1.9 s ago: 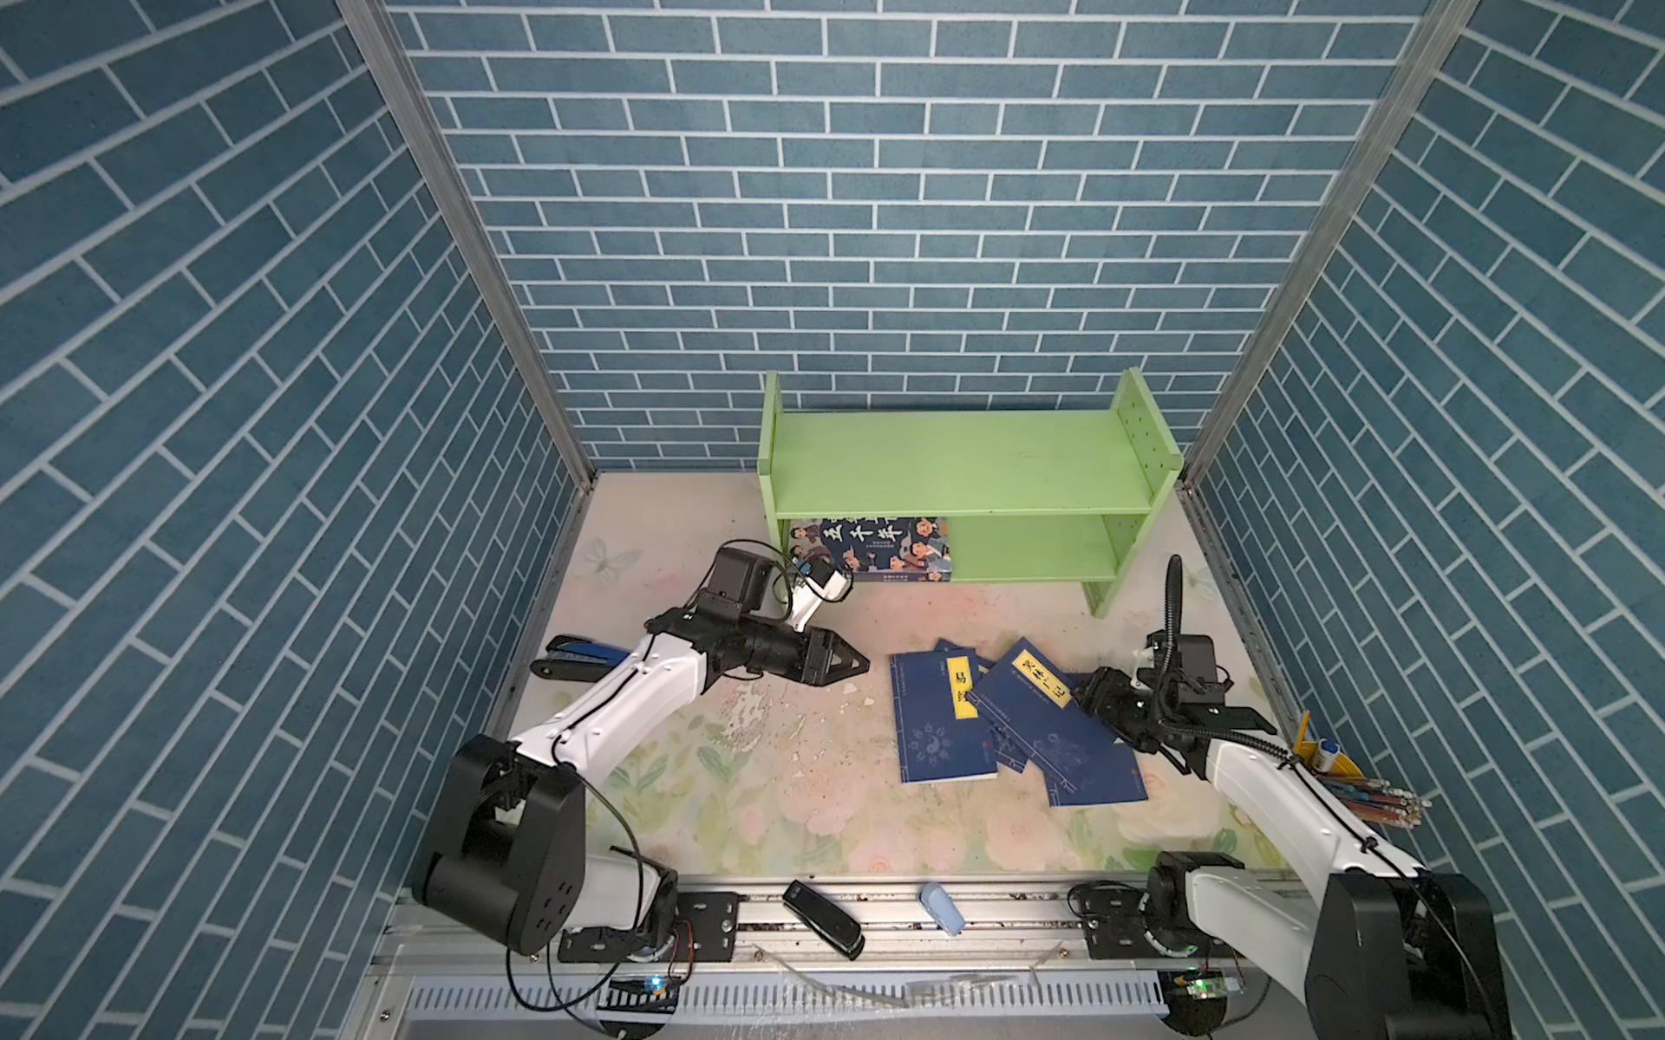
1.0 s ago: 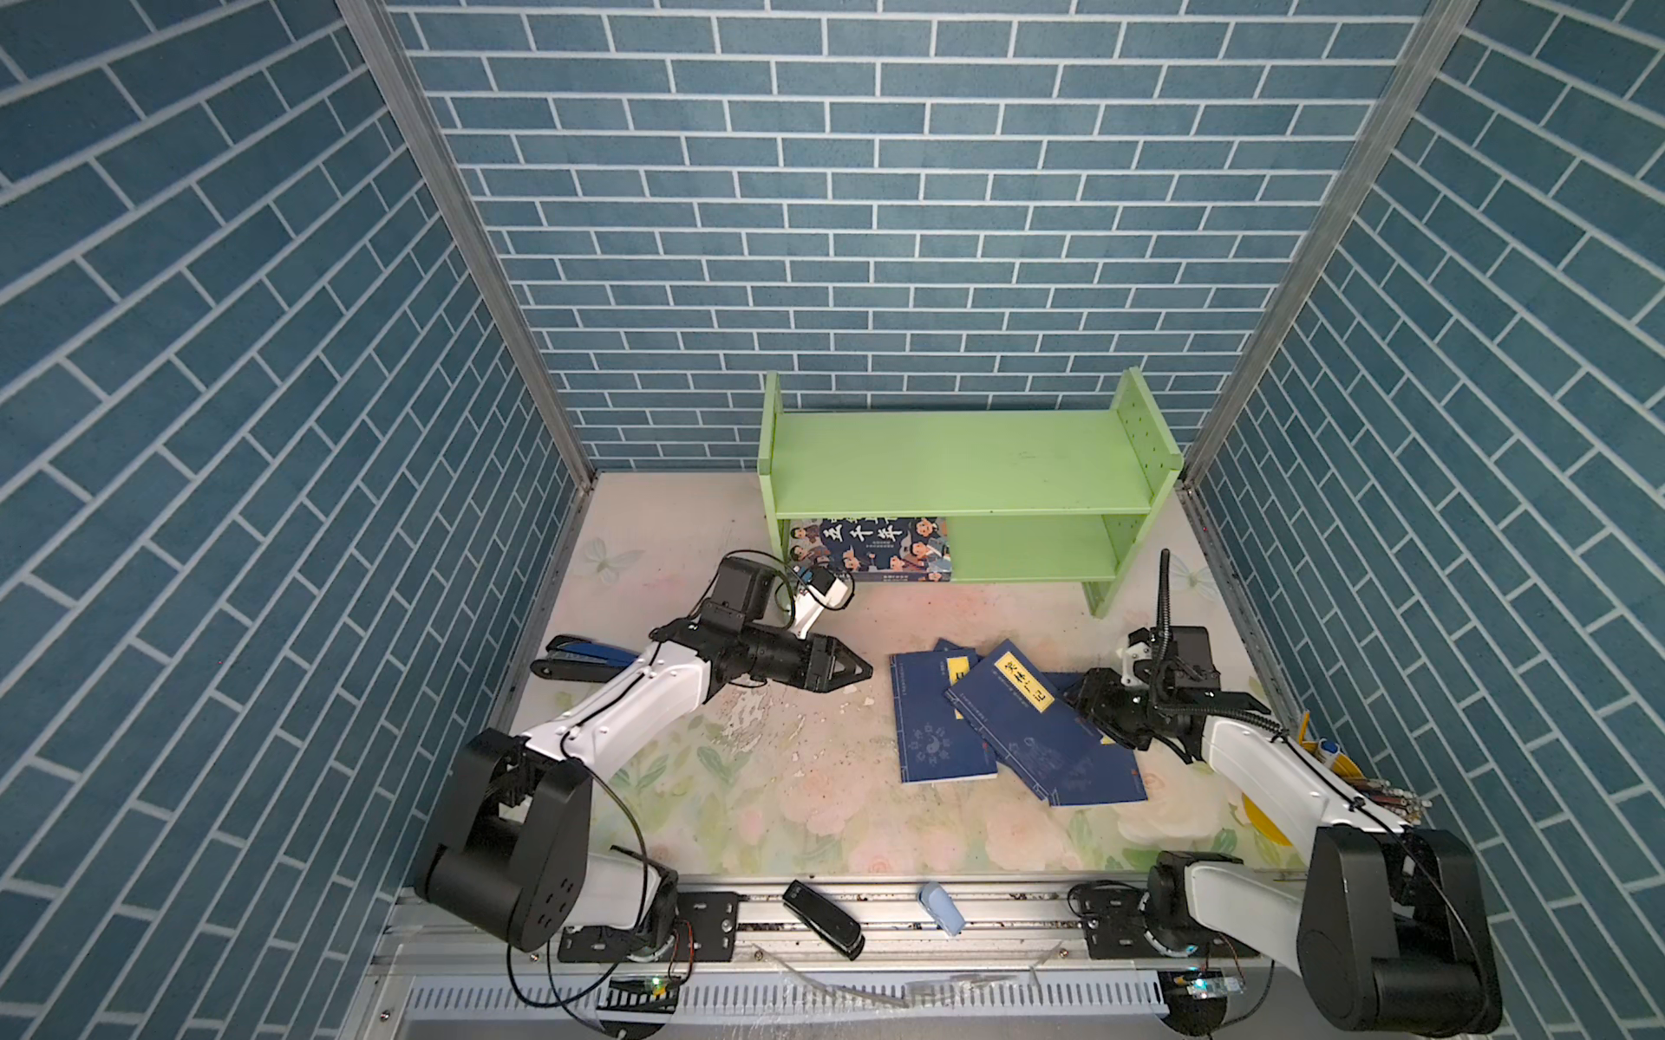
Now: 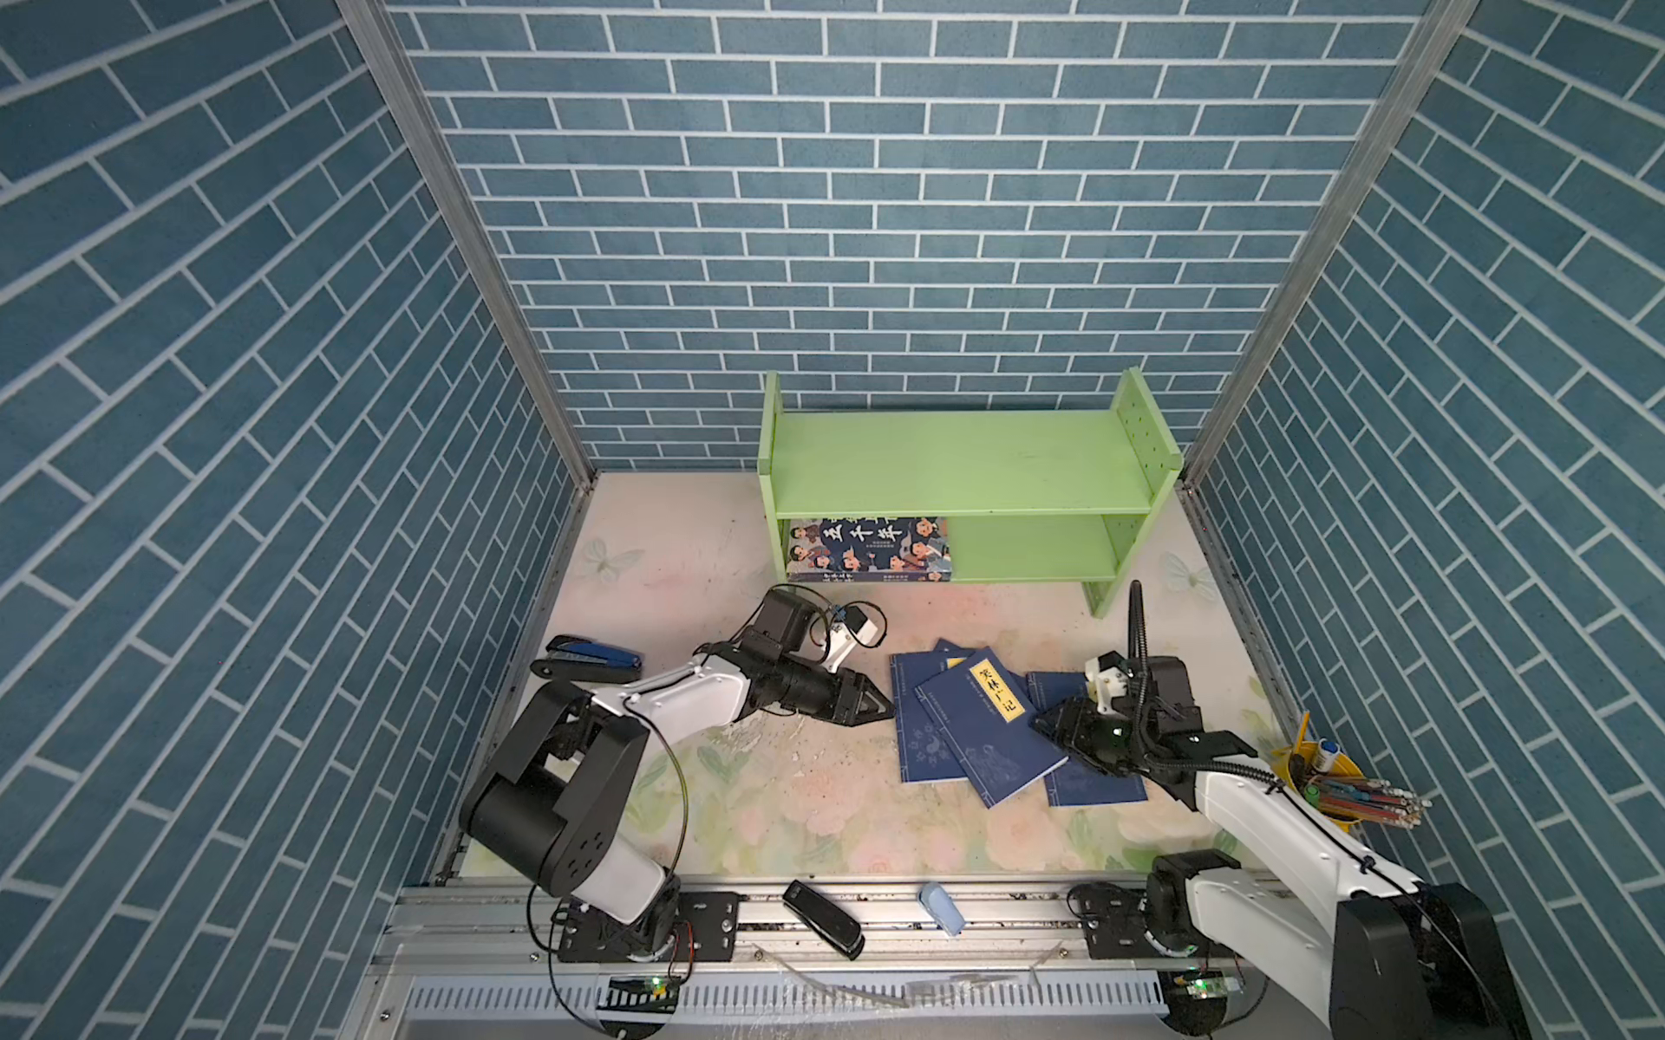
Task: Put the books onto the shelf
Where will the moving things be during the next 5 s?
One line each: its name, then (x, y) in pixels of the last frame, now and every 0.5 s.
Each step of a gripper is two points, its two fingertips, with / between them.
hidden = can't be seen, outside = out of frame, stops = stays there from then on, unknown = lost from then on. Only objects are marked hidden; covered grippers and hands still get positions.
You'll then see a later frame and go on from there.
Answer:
blue book with four-character yellow label: (991, 725) (968, 731) (968, 731) (968, 731) (974, 729) (978, 726) (978, 719) (976, 713) (973, 705) (958, 688) (954, 668)
robot's left gripper: (878, 710)/(894, 713) (874, 718)/(890, 720) (903, 735)/(917, 739) (909, 745)/(924, 750) (921, 748)/(936, 753) (927, 747)/(941, 750) (927, 747)/(941, 751) (921, 737)/(938, 746) (859, 693)/(883, 695) (866, 705)/(891, 696) (901, 673)/(916, 661)
robot's right gripper: (1030, 723)/(1052, 738) (1002, 737)/(1020, 749) (1009, 749)/(1025, 761) (1008, 768)/(1026, 782) (1011, 779)/(1026, 793) (1014, 774)/(1028, 786) (1018, 769)/(1021, 772) (1018, 760)/(1020, 762) (1012, 735)/(1014, 737) (1007, 715)/(1009, 717) (1003, 691)/(1003, 693)

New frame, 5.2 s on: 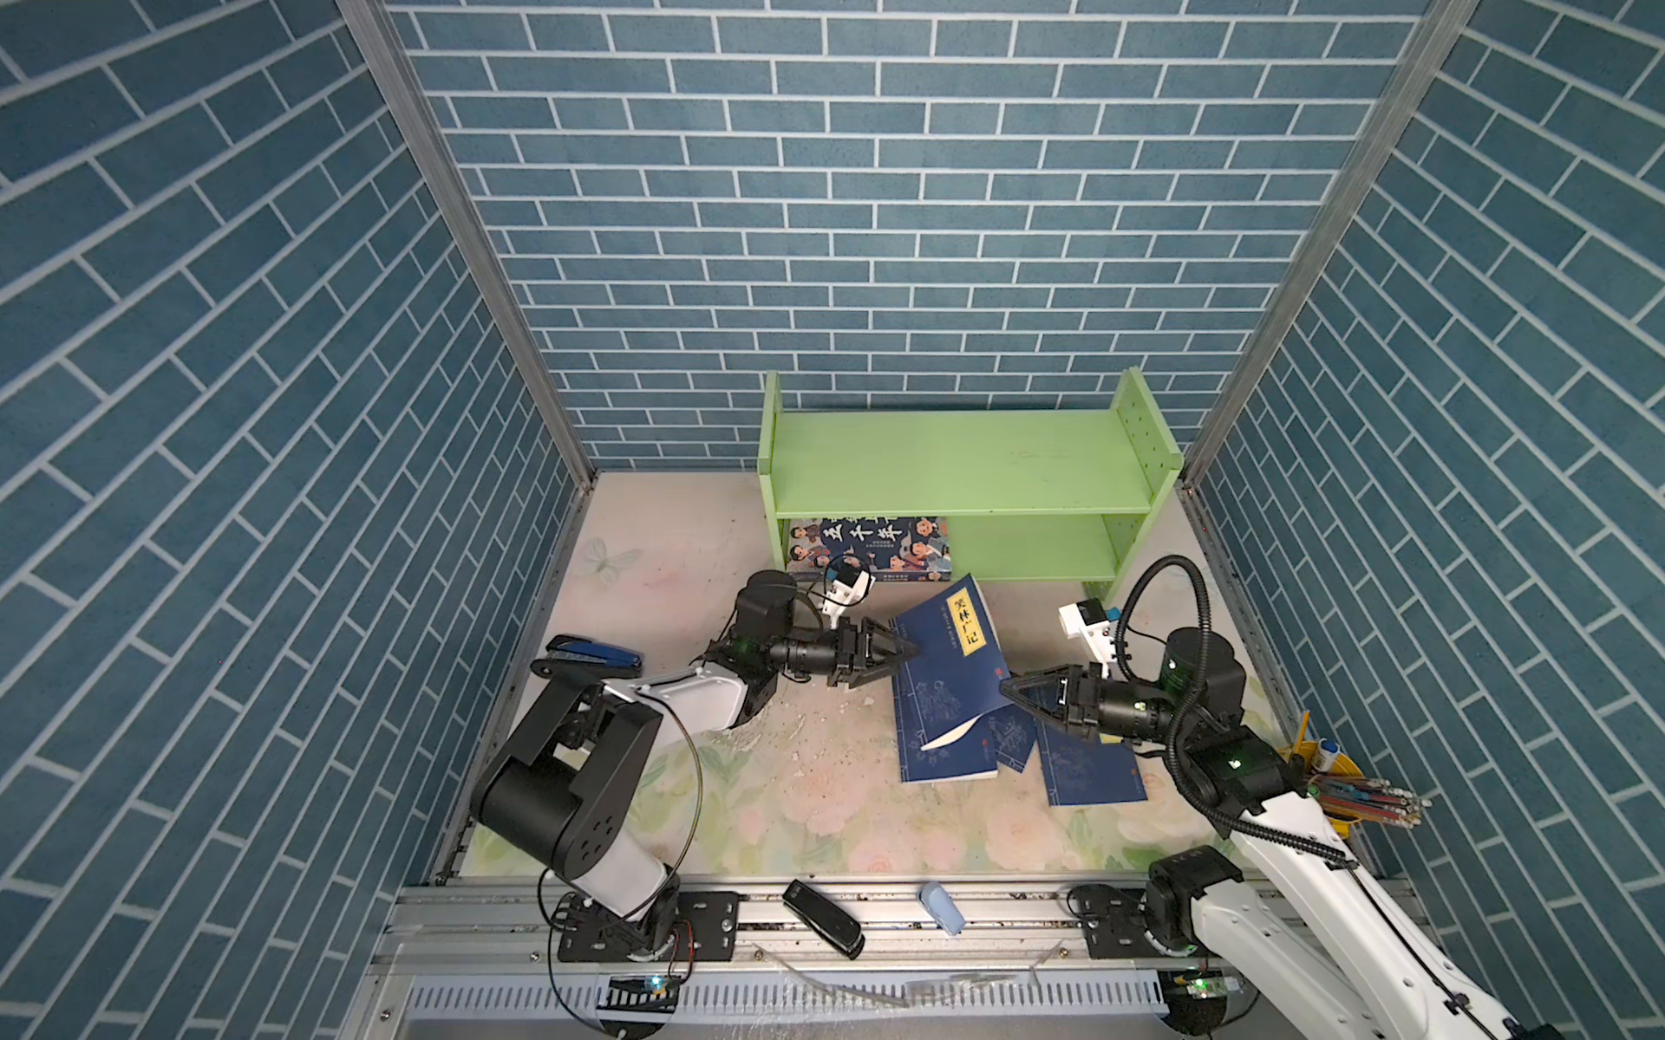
blue book with four-character yellow label: (952, 660) (944, 642) (947, 634) (910, 562) (863, 475) (850, 452) (847, 457) (870, 479) (905, 495) (898, 492) (891, 488)
robot's left gripper: (907, 663)/(918, 652) (915, 644)/(919, 637) (919, 625)/(920, 624) (924, 544)/(925, 546) (832, 478)/(835, 477) (825, 447)/(826, 444) (825, 459)/(826, 456) (806, 486)/(816, 475) (811, 514)/(821, 509) (845, 540)/(845, 540) (841, 511)/(842, 511)
robot's right gripper: (1001, 686)/(1002, 688) (998, 676)/(998, 678) (998, 664)/(1001, 675) (1052, 619)/(1060, 618) (974, 552)/(980, 557) (905, 525)/(907, 525) (866, 496)/(866, 496) (895, 513)/(894, 513) (940, 564)/(939, 563) (934, 565)/(933, 564) (960, 543)/(957, 545)

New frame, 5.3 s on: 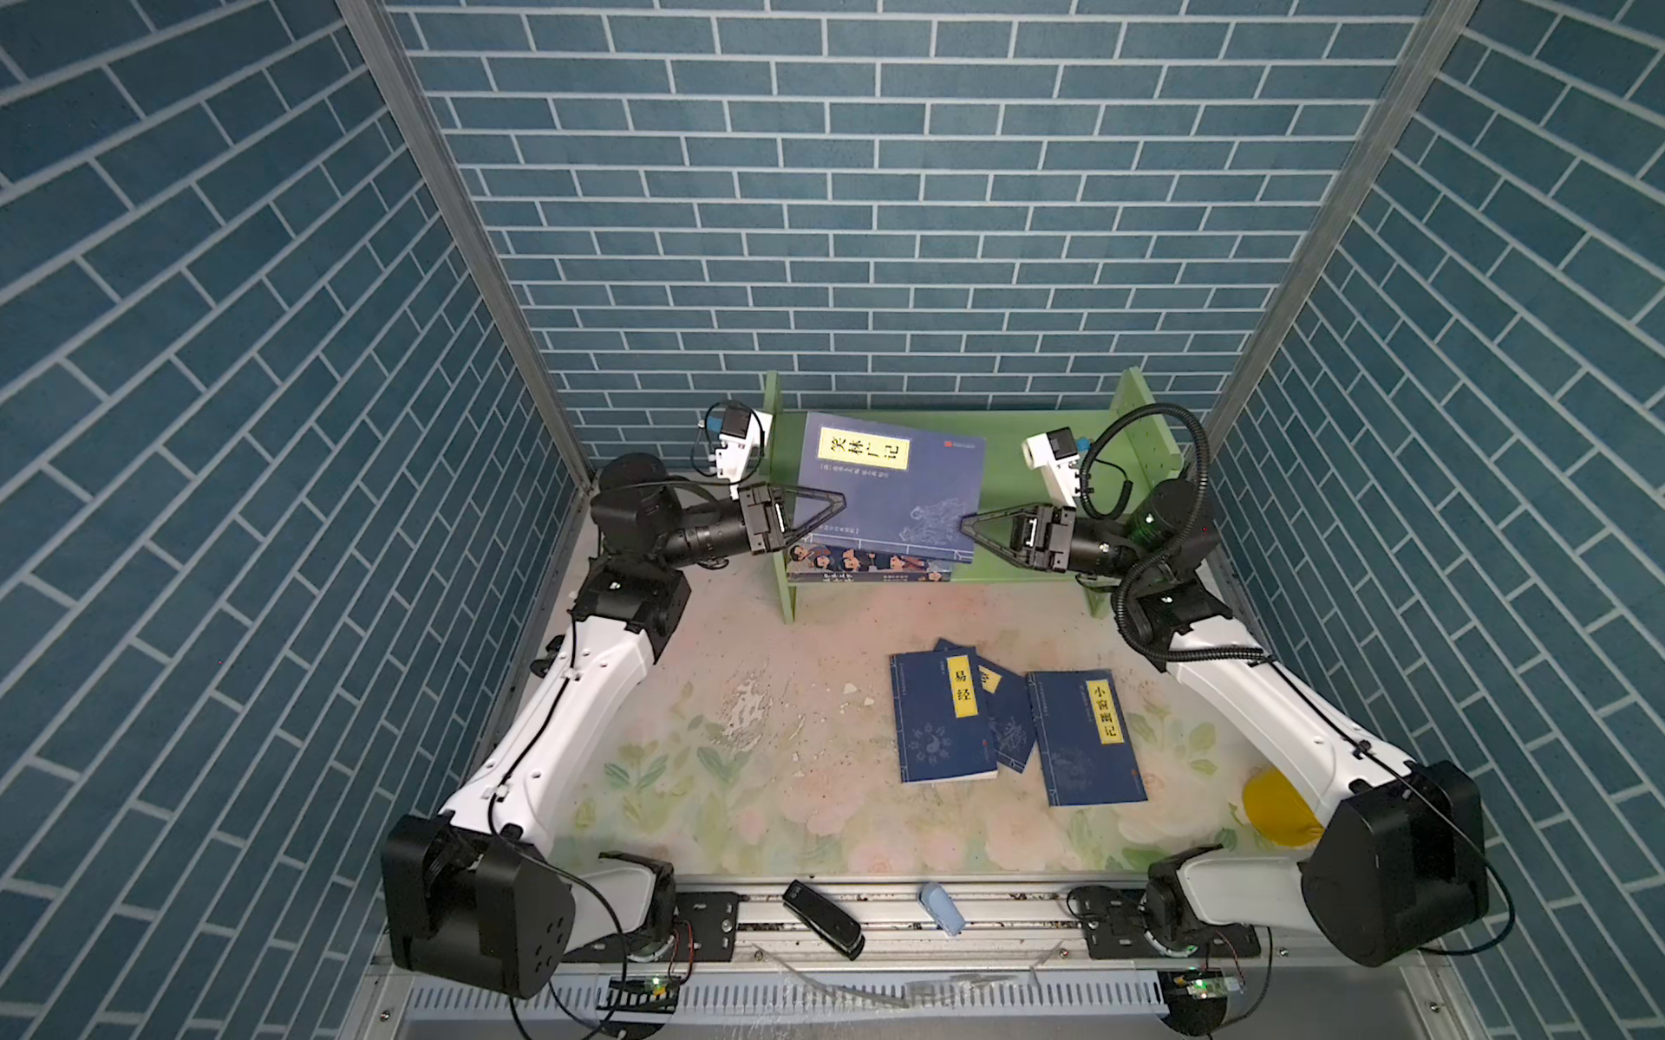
blue book with four-character yellow label: (887, 486) (894, 462) (899, 440) (886, 448) (878, 452) (883, 457) (884, 462) (879, 464) (864, 467) stops
robot's left gripper: (840, 500)/(842, 499) (838, 496)/(841, 495) (750, 482)/(787, 484) (746, 480)/(783, 483) (756, 477)/(790, 479) (761, 476)/(794, 476) (763, 481)/(795, 482) (753, 473)/(785, 473) stops
robot's right gripper: (963, 523)/(959, 524) (947, 522)/(946, 523) (957, 471)/(958, 472) (934, 468)/(935, 471) (925, 469)/(926, 472) (928, 460)/(942, 478) (953, 457)/(982, 471) (928, 442)/(951, 452) (910, 452)/(928, 459) (902, 455)/(920, 461) (896, 458)/(914, 464)

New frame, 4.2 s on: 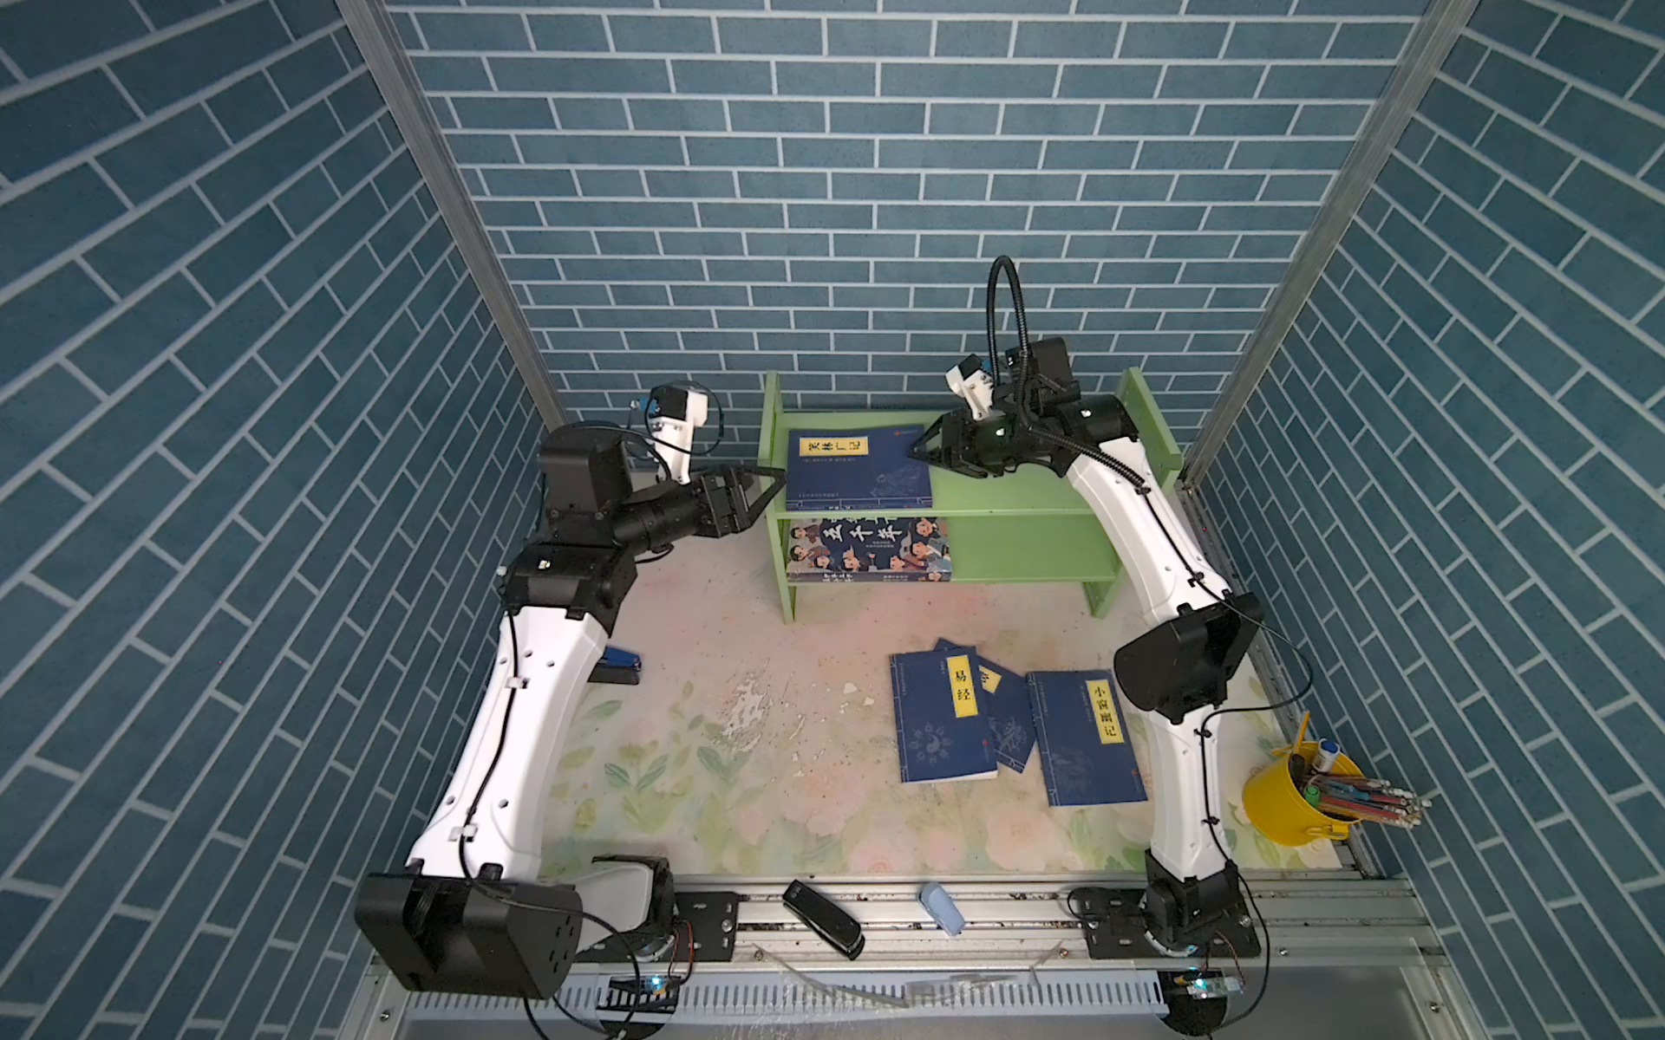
blue book with two-character yellow label: (942, 715) (942, 715) (942, 715) (942, 715) (942, 715) (942, 715) (942, 715) (942, 715) (927, 715) (909, 715) (898, 715)
robot's left gripper: (751, 475)/(783, 475) (750, 471)/(781, 470) (750, 471)/(781, 469) (731, 486)/(770, 491) (735, 541)/(771, 553) (817, 643)/(838, 646) (801, 687)/(829, 680) (813, 698)/(838, 686) (837, 712)/(861, 704) (859, 713)/(880, 706) (858, 713)/(879, 706)
robot's right gripper: (906, 454)/(924, 460) (901, 456)/(919, 462) (893, 458)/(914, 465) (911, 459)/(939, 466) (933, 498)/(958, 504) (997, 665)/(1022, 669) (989, 696)/(1016, 706) (971, 705)/(997, 715) (946, 716)/(968, 723) (935, 713)/(949, 718) (934, 713)/(937, 714)

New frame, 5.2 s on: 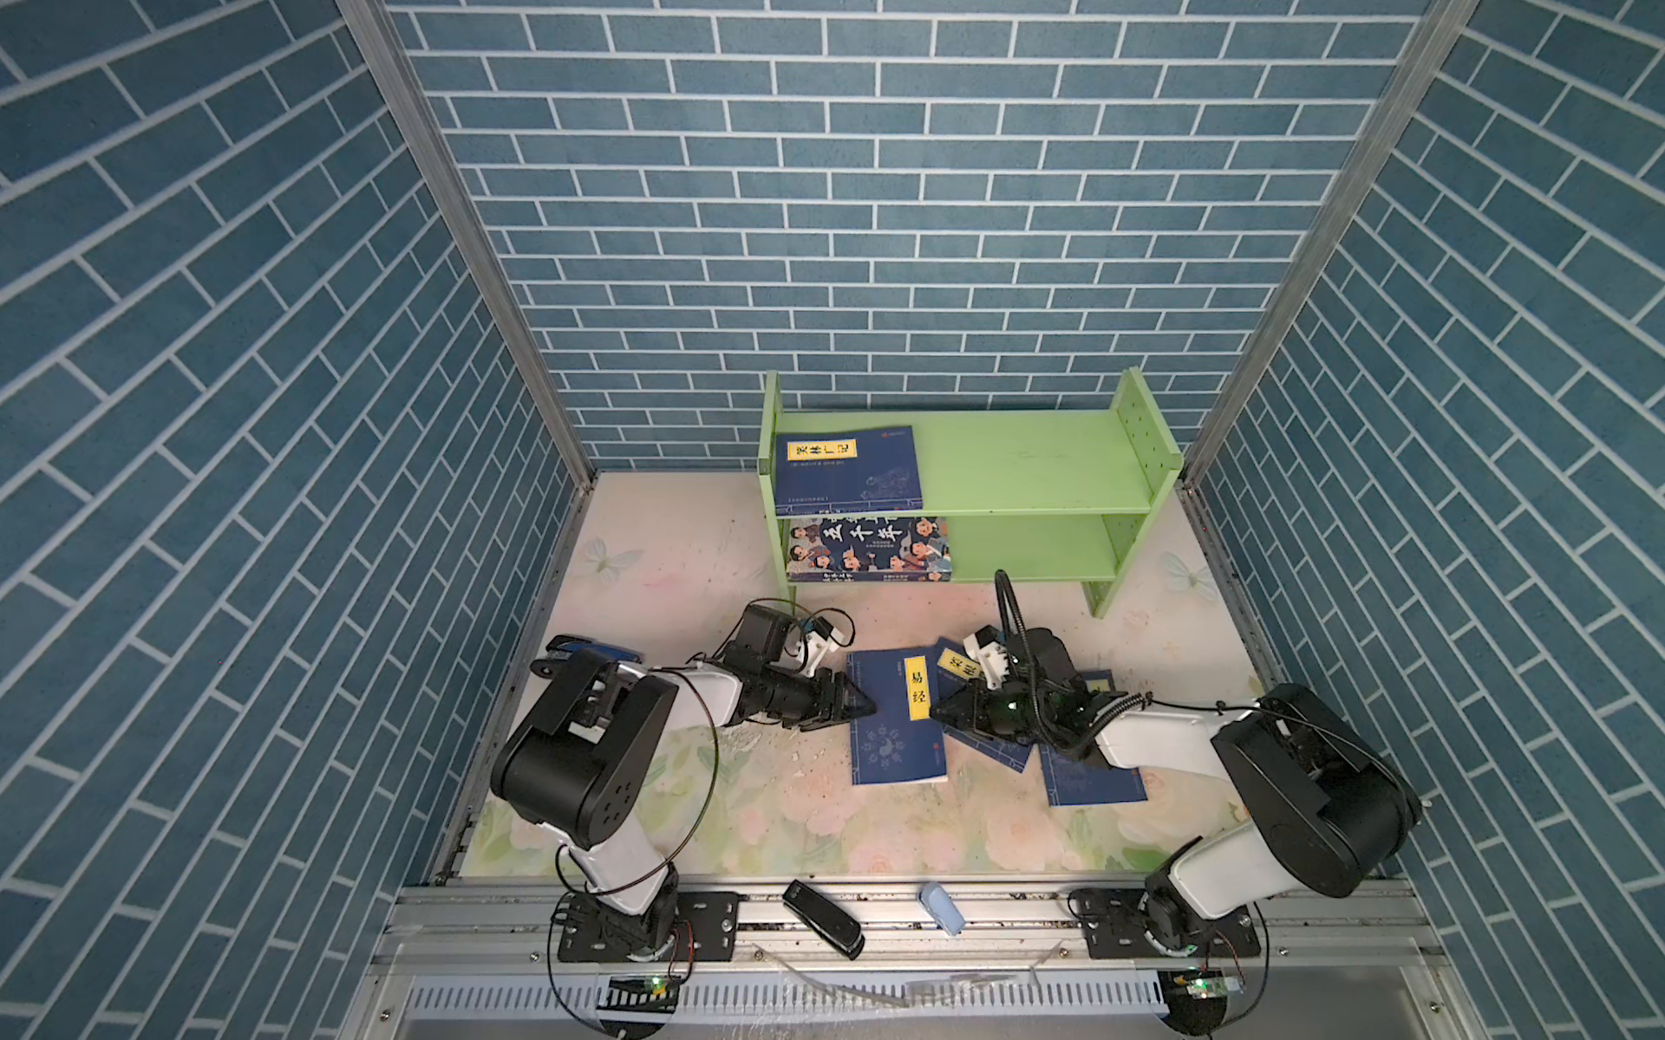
blue book with two-character yellow label: (895, 715) (890, 713) (885, 711) (895, 716) (922, 723) (930, 675) (927, 560) (902, 476) (877, 425) (885, 429) (889, 444)
robot's left gripper: (855, 716)/(876, 710) (863, 708)/(878, 702) (869, 704)/(872, 703) (873, 713)/(876, 713) (906, 735)/(907, 739) (918, 665)/(919, 671) (922, 558)/(925, 563) (866, 456)/(869, 458) (856, 431)/(857, 429) (860, 436)/(860, 434) (863, 452)/(866, 443)
robot's right gripper: (931, 713)/(934, 714) (926, 709)/(928, 710) (918, 700)/(932, 707) (975, 670)/(996, 676) (1019, 658)/(1046, 663) (1080, 623)/(1111, 621) (1041, 608)/(1062, 596) (986, 591)/(990, 577) (946, 557)/(946, 546) (915, 501)/(910, 493) (907, 486)/(906, 485)

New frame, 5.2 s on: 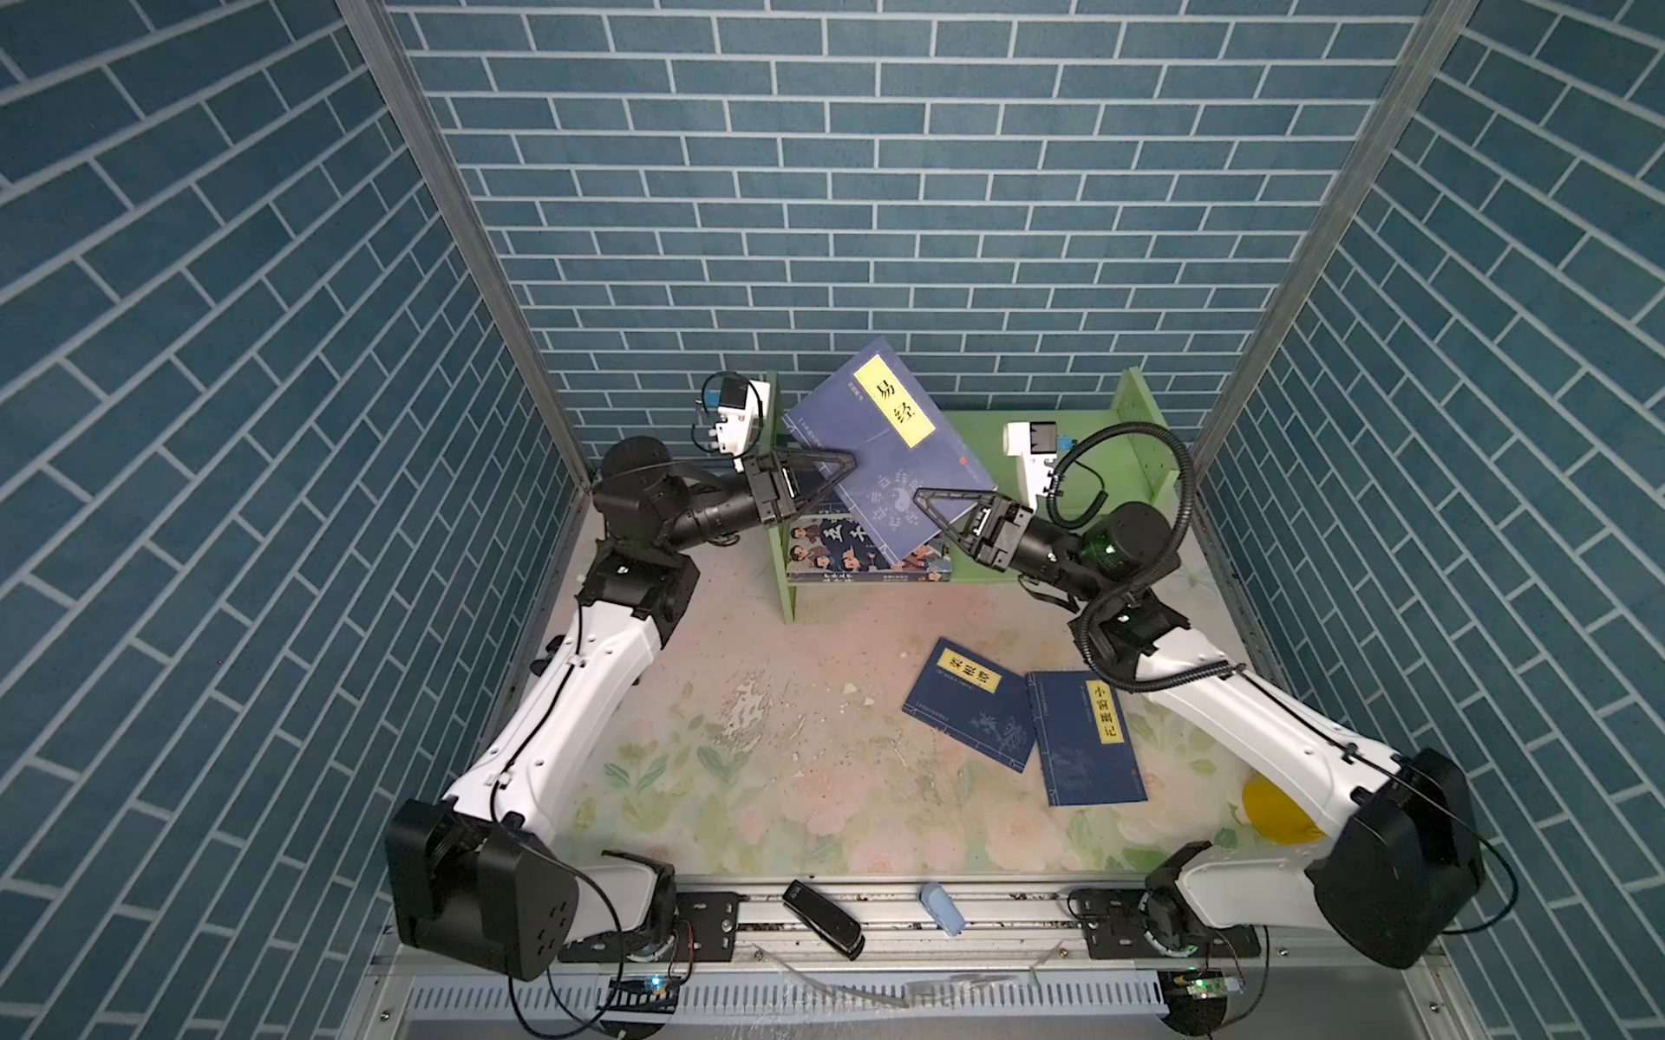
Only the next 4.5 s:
blue book with two-character yellow label: (890, 450) (939, 517) (944, 577) (935, 557) (925, 537) (916, 517) (906, 491) (916, 445) (887, 434) (858, 452)
robot's left gripper: (845, 468)/(851, 460) (828, 541)/(827, 559) (831, 540)/(829, 557) (868, 560)/(864, 569) (876, 552)/(876, 553) (866, 524)/(867, 526) (854, 522)/(859, 524) (744, 456)/(770, 459) (752, 458)/(776, 460) (758, 454)/(780, 458)
robot's right gripper: (921, 491)/(920, 491) (981, 548)/(980, 547) (996, 600)/(994, 599) (982, 593)/(980, 593) (981, 576)/(974, 573) (974, 562)/(970, 559) (961, 532)/(960, 532) (970, 470)/(970, 471) (937, 449)/(937, 451) (907, 461)/(908, 463)

